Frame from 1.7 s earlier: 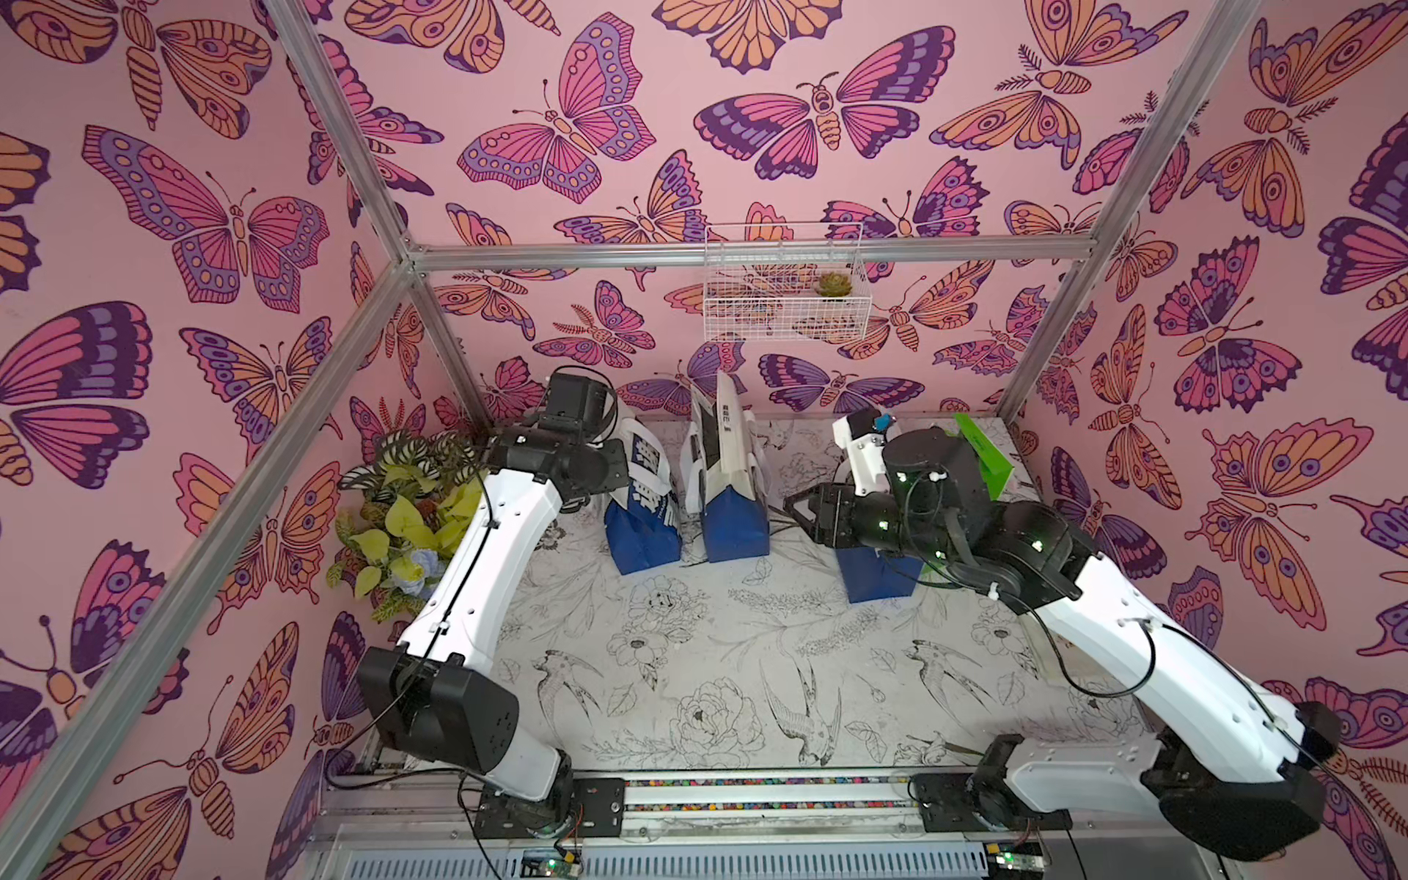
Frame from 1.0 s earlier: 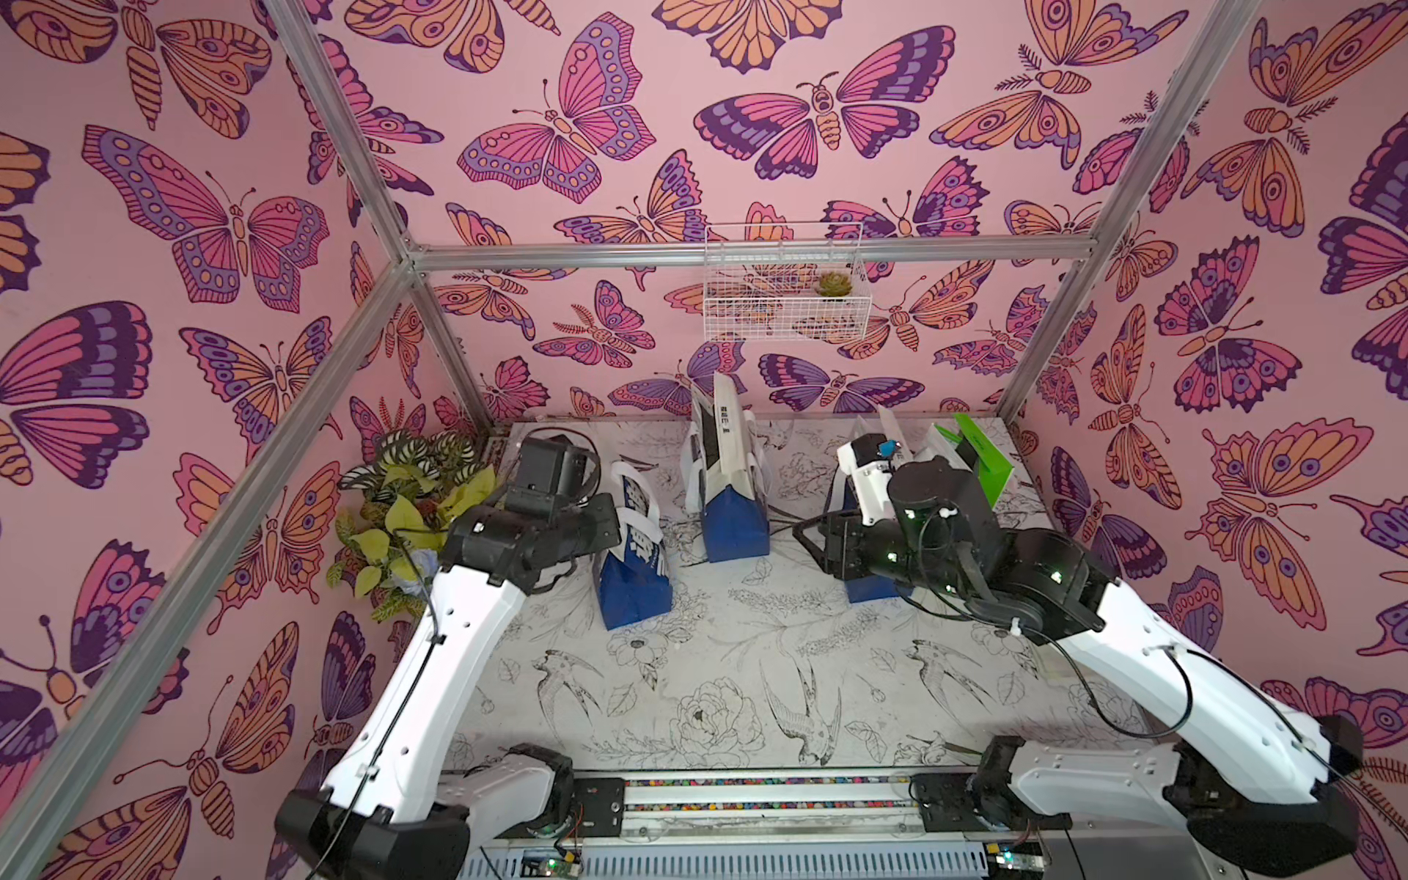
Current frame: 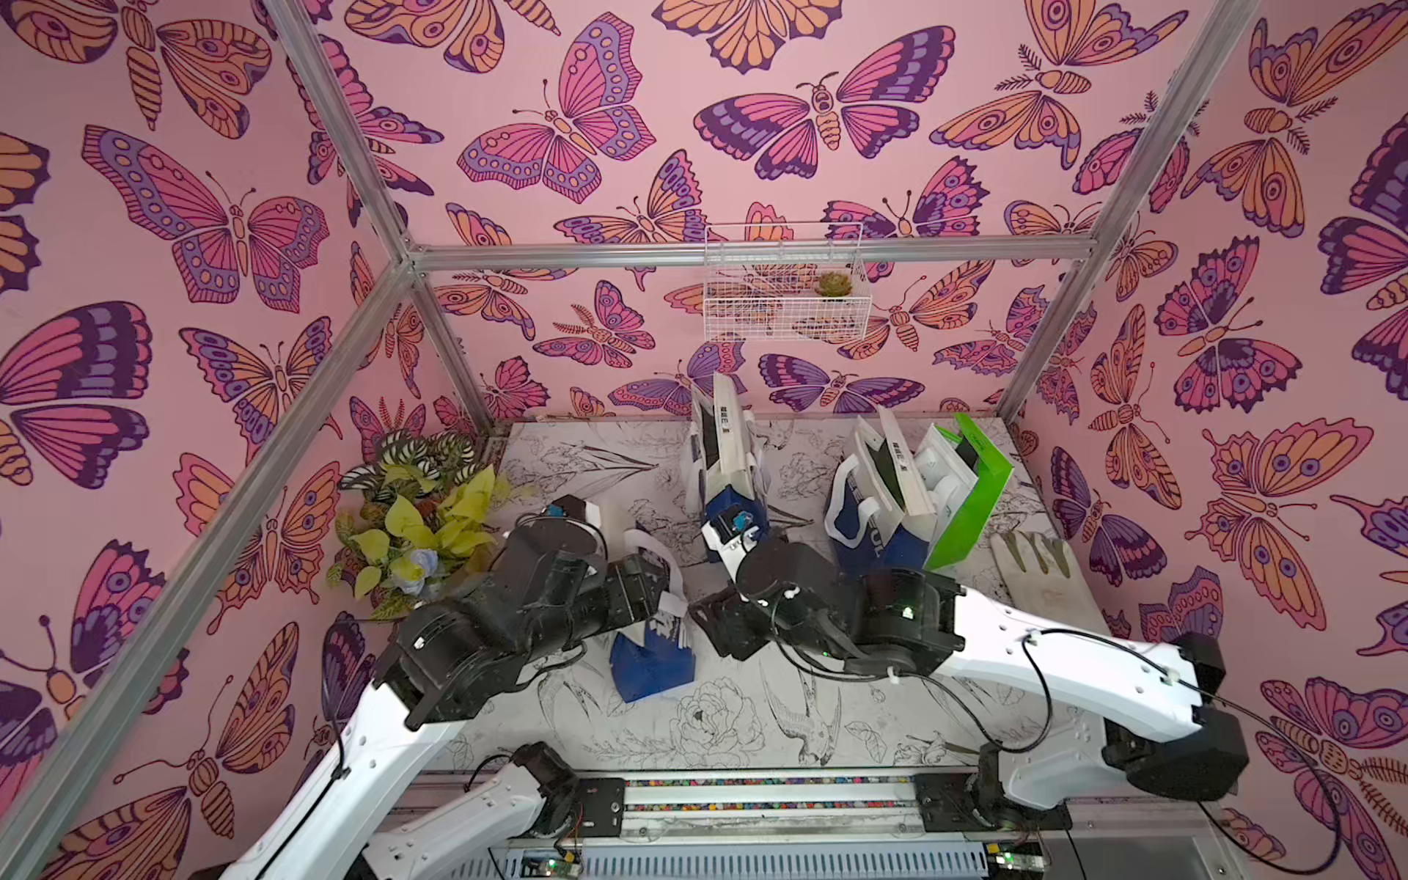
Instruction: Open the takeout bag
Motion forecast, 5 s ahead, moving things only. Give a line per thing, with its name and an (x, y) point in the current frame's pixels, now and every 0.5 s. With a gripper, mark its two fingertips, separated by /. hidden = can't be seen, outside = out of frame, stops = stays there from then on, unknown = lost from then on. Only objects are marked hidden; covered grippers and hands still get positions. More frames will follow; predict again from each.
blue and white takeout bag: (649, 616) (644, 614) (640, 612) (649, 612) (688, 617) (694, 619) (700, 622) stops
left gripper: (667, 570)/(667, 596) (627, 573)/(631, 602) (599, 577)/(606, 607) (618, 577)/(626, 600) (642, 561)/(646, 573) (642, 561)/(645, 576) (642, 561)/(643, 580) (645, 557)/(645, 577) (648, 552)/(648, 572) (653, 545)/(653, 566) (659, 540)/(658, 562)
right gripper: (689, 609)/(702, 629) (632, 616)/(647, 637) (592, 618)/(607, 639) (628, 607)/(641, 625) (698, 595)/(711, 617) (676, 588)/(691, 612) (655, 582)/(671, 606) (668, 579)/(683, 603) (689, 577)/(703, 600) stops

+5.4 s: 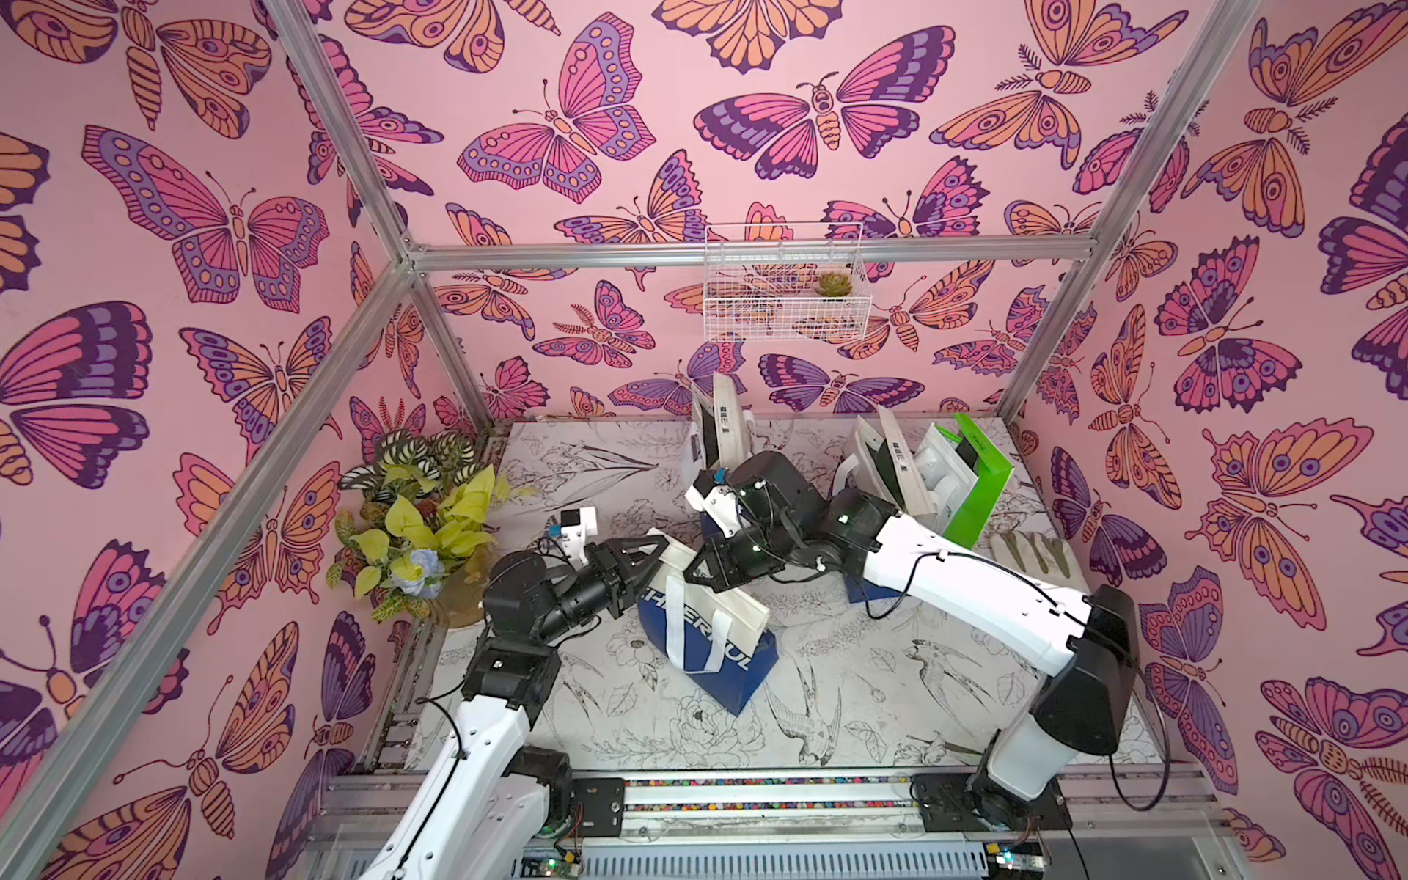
left gripper: (664, 537)/(662, 561) (670, 541)/(668, 556) (663, 558)/(660, 571) (664, 562)/(662, 576) (672, 564)/(669, 576) (673, 571)/(671, 582) (664, 568)/(662, 579) (686, 559)/(684, 570) (691, 528)/(686, 543) (690, 528)/(686, 541) (676, 542)/(673, 556)
right gripper: (684, 570)/(697, 583) (691, 568)/(705, 585) (692, 588)/(707, 605) (729, 557)/(741, 573) (752, 564)/(762, 579) (766, 577)/(775, 590) (781, 581)/(790, 594) (777, 576)/(785, 590) (779, 565)/(788, 579) (754, 576)/(766, 591) (726, 569)/(739, 584)

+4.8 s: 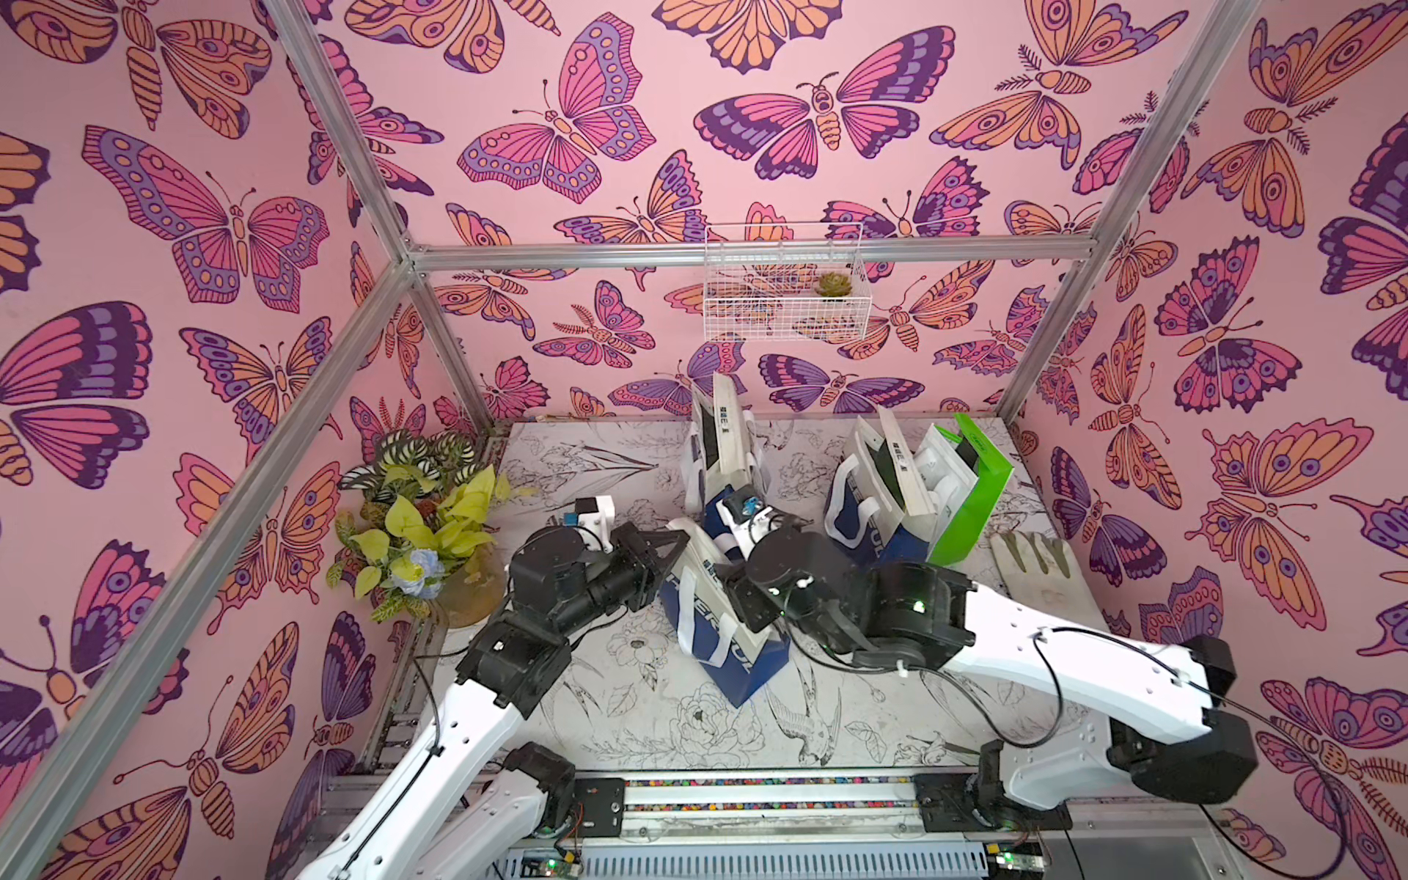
blue and white takeout bag: (724, 616) (713, 627) (699, 630) (689, 627) (680, 625) (673, 629) (673, 629) (686, 634) (686, 652) (688, 646) (697, 644)
left gripper: (686, 532)/(682, 546) (664, 552)/(662, 568) (648, 564)/(645, 579) (637, 570)/(634, 584) (627, 576)/(623, 590) (634, 572)/(629, 585) (636, 572)/(631, 585) (633, 571)/(629, 587) (641, 566)/(637, 582) (644, 566)/(640, 583) (643, 604)/(639, 619)
right gripper: (728, 585)/(744, 603) (724, 550)/(735, 563) (726, 556)/(739, 569) (758, 560)/(771, 570) (790, 563)/(803, 572) (768, 581)/(781, 590) (733, 541)/(746, 552) (782, 551)/(795, 559) (744, 574)/(757, 583) (708, 615)/(723, 630) (708, 601)/(716, 613)

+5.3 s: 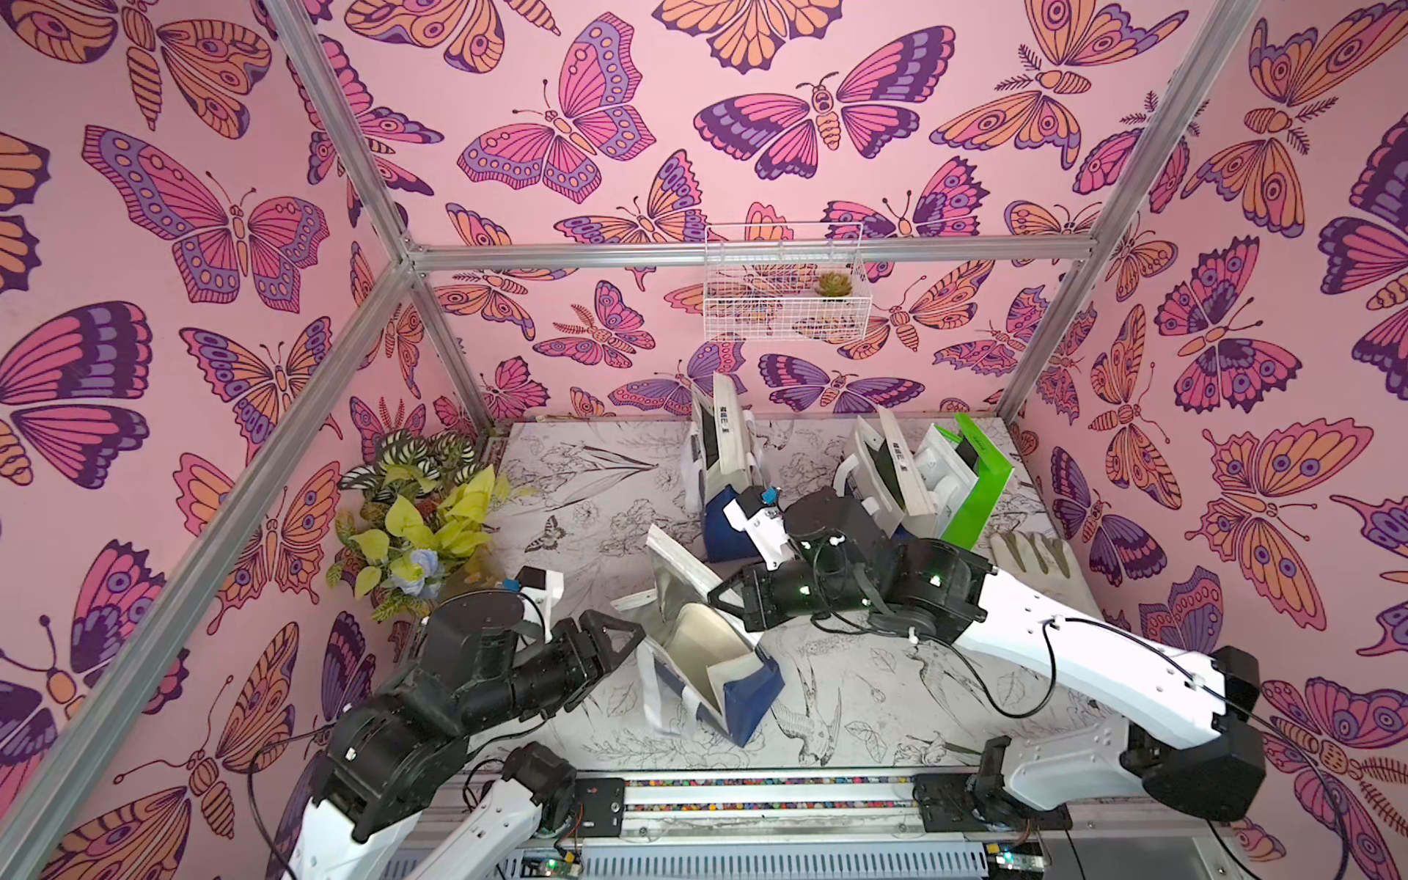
blue and white takeout bag: (702, 642) (704, 639) (707, 638) (714, 638) (694, 624) (665, 575) (636, 519) (640, 504) stops
left gripper: (642, 627)/(638, 640) (652, 639)/(650, 652) (689, 637)/(687, 648) (694, 638)/(690, 650) (654, 615)/(652, 630) (631, 559)/(630, 573) (614, 495)/(614, 508) (609, 484)/(609, 497) (618, 480)/(618, 497) (584, 505)/(596, 515) (551, 530)/(574, 533)
right gripper: (708, 592)/(713, 603) (710, 582)/(715, 593) (711, 583)/(715, 594) (723, 583)/(727, 594) (722, 572)/(727, 583) (696, 524)/(701, 534) (664, 466)/(669, 475) (656, 466)/(660, 475) (660, 469)/(667, 480) (779, 509)/(796, 517) (899, 549)/(926, 555)

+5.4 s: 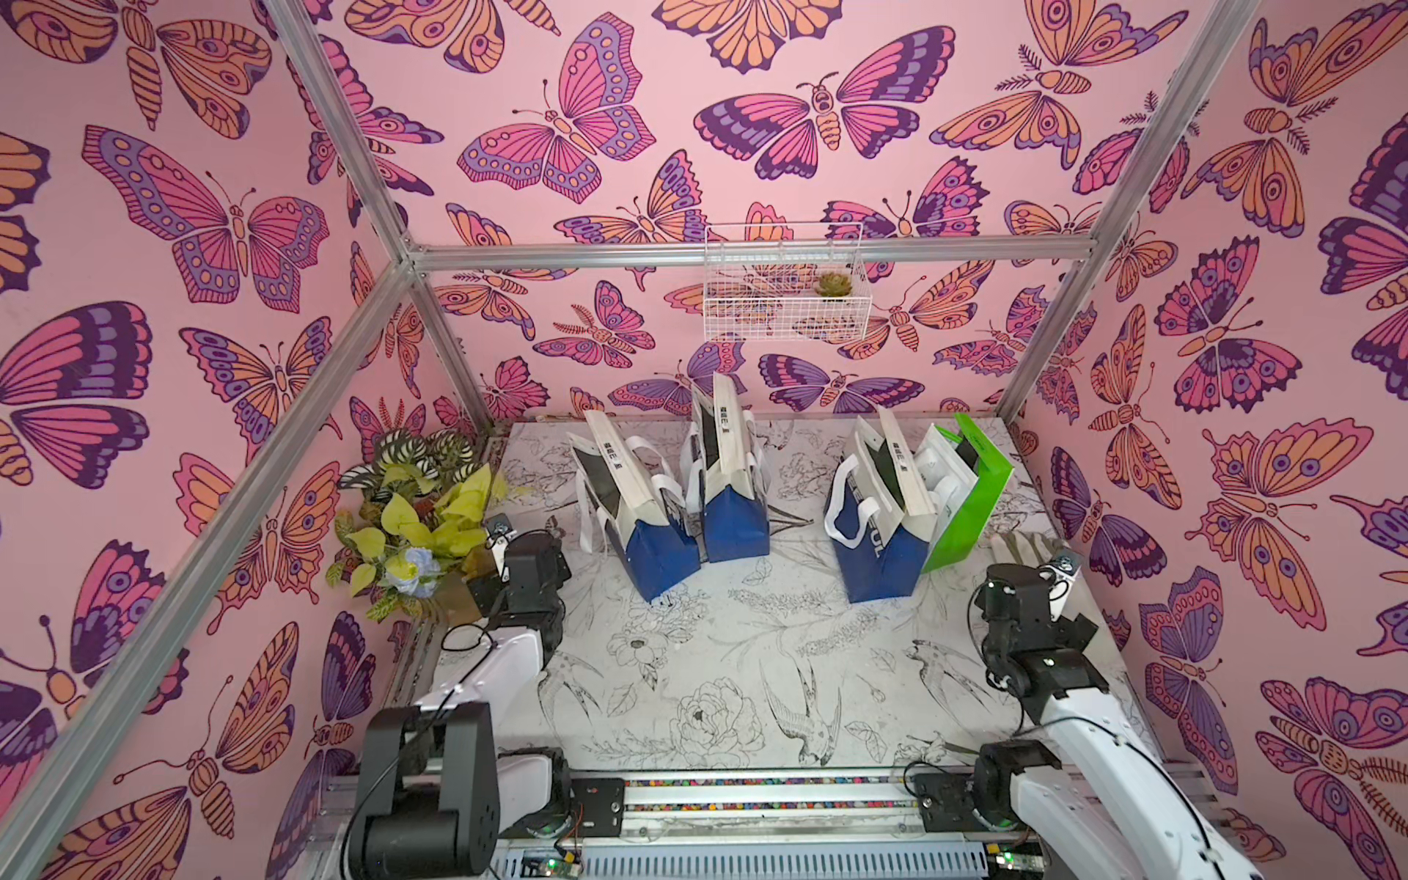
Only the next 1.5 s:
right gripper: (994, 581)/(1030, 585) (952, 558)/(987, 561) (944, 548)/(979, 550) (944, 548)/(979, 550)

